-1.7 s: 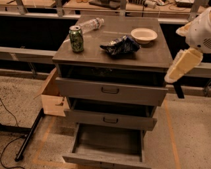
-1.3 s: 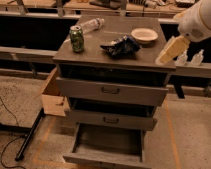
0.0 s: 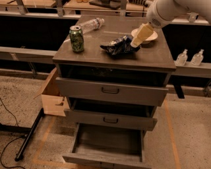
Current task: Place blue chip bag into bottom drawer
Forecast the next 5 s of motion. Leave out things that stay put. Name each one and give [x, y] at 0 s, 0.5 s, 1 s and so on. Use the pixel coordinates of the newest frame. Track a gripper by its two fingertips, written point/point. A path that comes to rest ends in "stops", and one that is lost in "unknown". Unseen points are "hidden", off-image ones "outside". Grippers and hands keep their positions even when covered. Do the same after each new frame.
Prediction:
blue chip bag: [121, 45] [121, 45] [121, 45] [121, 45] [120, 45] [121, 44] [131, 42] [136, 50] [136, 61] [134, 70] [132, 77]
robot gripper: [133, 46]/[148, 14] [132, 52]/[148, 16] [127, 56]/[143, 20] [124, 56]/[137, 25] [123, 51]/[131, 33] [126, 47]/[129, 37] [137, 42]/[140, 36] [145, 51]/[148, 43] [147, 61]/[150, 53] [146, 71]/[149, 62] [144, 78]/[147, 68]

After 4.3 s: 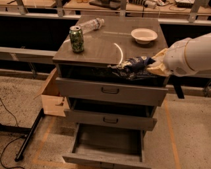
blue chip bag: [135, 68] [132, 75] [124, 92] [115, 110] [109, 119] [106, 125] [109, 126] [115, 131] [116, 135] [116, 138] [115, 140]
robot gripper: [147, 69]/[150, 60] [144, 75]/[148, 66] [136, 92]/[139, 84] [125, 110]/[128, 103] [118, 119]/[120, 112] [114, 125]/[116, 119] [118, 127]/[120, 120] [123, 133]/[125, 127] [124, 137]/[126, 132] [122, 140]/[125, 135] [121, 143]/[124, 138]

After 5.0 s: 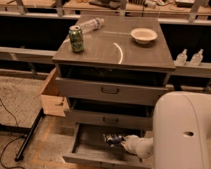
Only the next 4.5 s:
blue chip bag: [115, 140] [117, 141] [117, 142] [115, 144] [114, 144] [113, 144] [112, 146] [114, 151] stops
robot gripper: [121, 143]/[124, 138] [123, 144]/[126, 139] [123, 145]/[125, 140] [121, 146]/[124, 141] [120, 146]/[123, 141] [120, 146]/[122, 141] [118, 146]/[121, 141] [116, 151]/[125, 135] [117, 153]/[132, 130] [127, 146]/[138, 131]

